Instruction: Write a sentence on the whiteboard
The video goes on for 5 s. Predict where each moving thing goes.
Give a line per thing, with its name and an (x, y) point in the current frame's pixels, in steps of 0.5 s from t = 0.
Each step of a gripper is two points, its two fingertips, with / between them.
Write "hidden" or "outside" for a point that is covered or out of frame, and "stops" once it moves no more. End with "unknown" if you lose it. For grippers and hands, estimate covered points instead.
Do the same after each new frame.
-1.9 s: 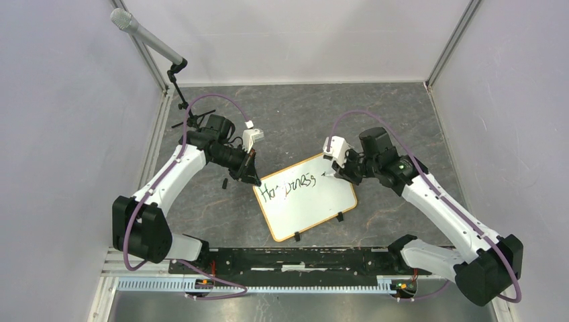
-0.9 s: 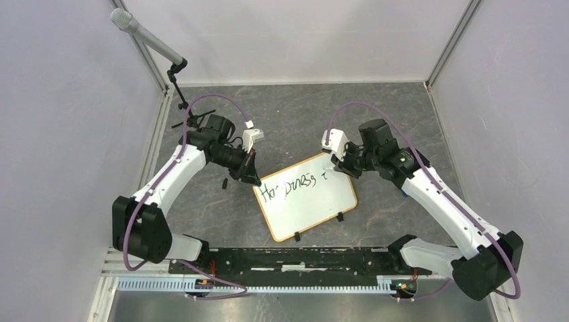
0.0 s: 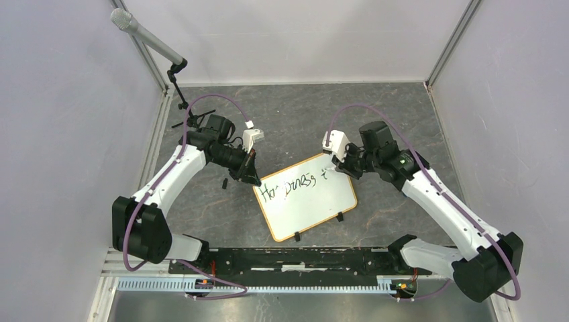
whiteboard marker: (340, 169) (340, 169) (341, 174) (341, 172) (341, 168) (344, 168) (341, 177) (321, 202) (315, 212) (310, 218) (302, 219)
robot's right gripper: (336, 168)/(337, 165) (338, 167)/(338, 165) (338, 172)/(339, 170) (338, 171)/(338, 169) (340, 165)/(341, 163) (343, 168)/(344, 166) (340, 177)/(341, 175) (317, 203)/(316, 201) (311, 213)/(310, 211) (306, 220)/(306, 217) (296, 216)/(296, 214)

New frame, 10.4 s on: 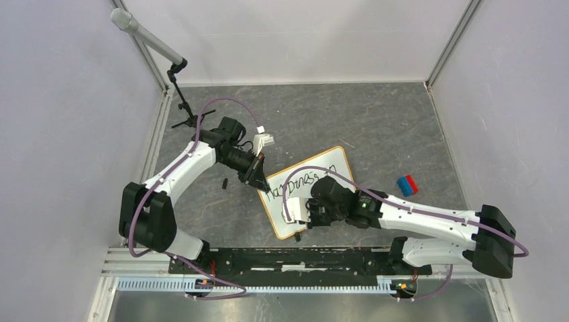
whiteboard marker: (300, 221) (304, 218) (302, 217) (302, 215) (303, 216) (305, 215) (308, 209) (308, 208) (309, 211) (312, 208) (311, 205)
robot's right gripper: (305, 217)/(305, 214) (307, 212)/(307, 210) (306, 213)/(306, 211) (307, 209)/(307, 207) (308, 213)/(308, 211) (311, 212)/(311, 209) (312, 207)/(312, 204) (312, 207)/(312, 204) (313, 211)/(313, 208) (317, 205)/(317, 203) (317, 204)/(317, 201)

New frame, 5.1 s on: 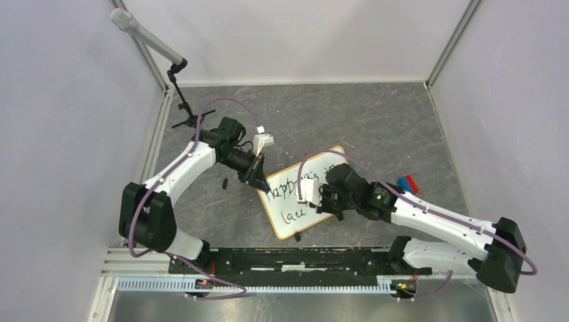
whiteboard marker: (311, 205) (309, 207) (311, 209) (314, 205) (313, 206) (314, 213) (316, 210) (318, 207) stops
robot's right gripper: (316, 204)/(317, 201) (314, 206)/(314, 204) (317, 207)/(317, 205) (319, 204)/(319, 201) (319, 204)/(319, 202) (320, 215)/(320, 213) (317, 219)/(317, 217) (318, 207)/(318, 205) (323, 202)/(323, 199) (322, 198)/(322, 196) (323, 207)/(323, 204)

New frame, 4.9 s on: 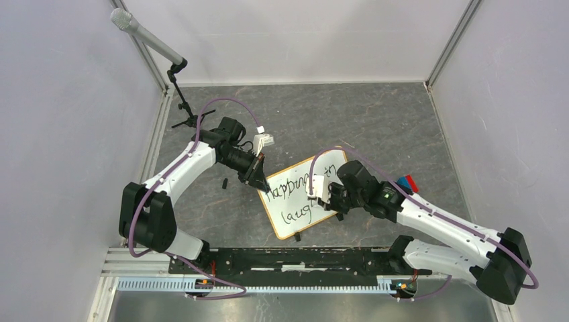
whiteboard marker: (321, 203) (321, 205) (321, 204) (322, 201) (324, 201) (325, 203) (326, 202) (326, 200) (329, 196) stops

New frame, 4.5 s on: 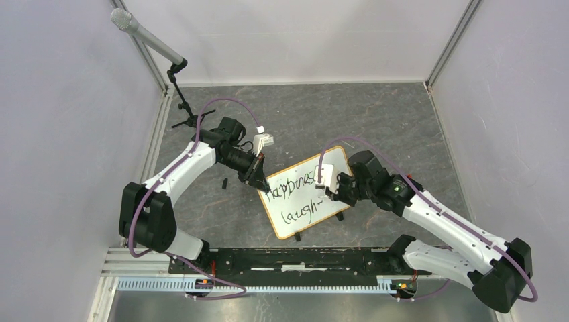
robot's right gripper: (330, 195)/(330, 193) (330, 197)/(331, 195) (333, 204)/(333, 202) (335, 200)/(335, 198) (337, 198)/(337, 196) (338, 193)/(338, 191) (335, 197)/(335, 195) (337, 200)/(338, 198) (340, 195)/(340, 193) stops

